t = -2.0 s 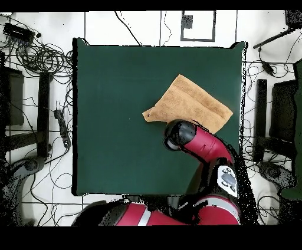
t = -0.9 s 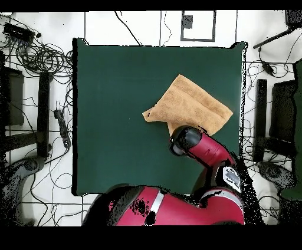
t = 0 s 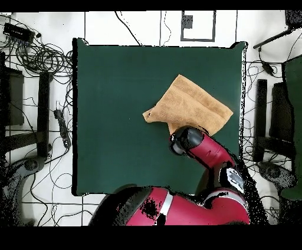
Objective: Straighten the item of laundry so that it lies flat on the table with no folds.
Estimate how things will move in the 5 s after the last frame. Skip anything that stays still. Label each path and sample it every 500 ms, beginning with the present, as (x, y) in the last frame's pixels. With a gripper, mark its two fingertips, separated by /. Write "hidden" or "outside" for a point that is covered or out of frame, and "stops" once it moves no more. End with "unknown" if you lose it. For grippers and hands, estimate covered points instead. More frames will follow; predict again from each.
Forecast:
gripper: (178, 143)/(179, 144) (179, 143)/(179, 143) (179, 143)/(180, 145) (178, 143)/(185, 148) (178, 143)/(185, 148) (178, 143)/(185, 148) (176, 141)/(183, 146) (172, 135)/(179, 140) (185, 132)/(192, 137) (191, 134)/(198, 139) (186, 133)/(193, 139)

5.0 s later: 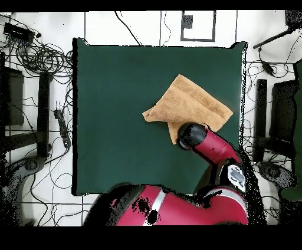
gripper: (186, 133)/(193, 139) (174, 132)/(181, 138) (184, 137)/(190, 143) (184, 137)/(190, 143) (185, 139)/(185, 139) (185, 139)/(185, 139) (185, 146)/(185, 146) (183, 166)/(183, 166) (185, 173)/(185, 173) stops

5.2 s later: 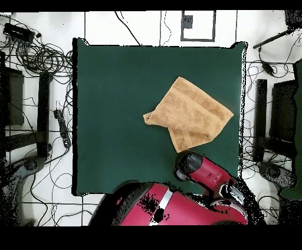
gripper: (185, 172)/(187, 173) (185, 169)/(185, 169) (185, 169)/(185, 169) (184, 168)/(192, 172) (184, 165)/(191, 170) (183, 161)/(190, 165) (183, 145)/(190, 150) (183, 137)/(191, 141) (181, 135)/(189, 140) (177, 136)/(184, 141) (175, 139)/(182, 144)

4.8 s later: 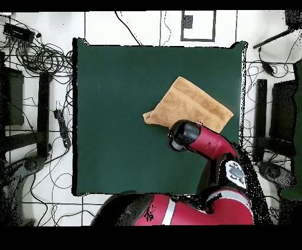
orange towel: (189, 113) (189, 113) (189, 113) (188, 114) (188, 114) (188, 115) (188, 119) (187, 124) (186, 126) stops
gripper: (176, 138)/(183, 143) (176, 139)/(183, 144) (177, 140)/(178, 140) (177, 140)/(177, 140) (178, 140)/(178, 140) (179, 143)/(179, 143) (183, 157)/(183, 157) (186, 167)/(186, 167) (187, 168)/(187, 168) (188, 166)/(195, 172) (188, 166)/(195, 172)

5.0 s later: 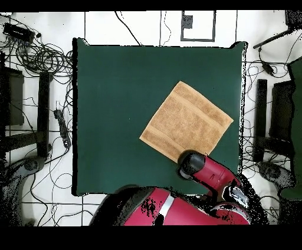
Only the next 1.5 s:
gripper: (188, 166)/(195, 171) (187, 162)/(195, 167) (188, 157)/(196, 164) (190, 155)/(199, 161)

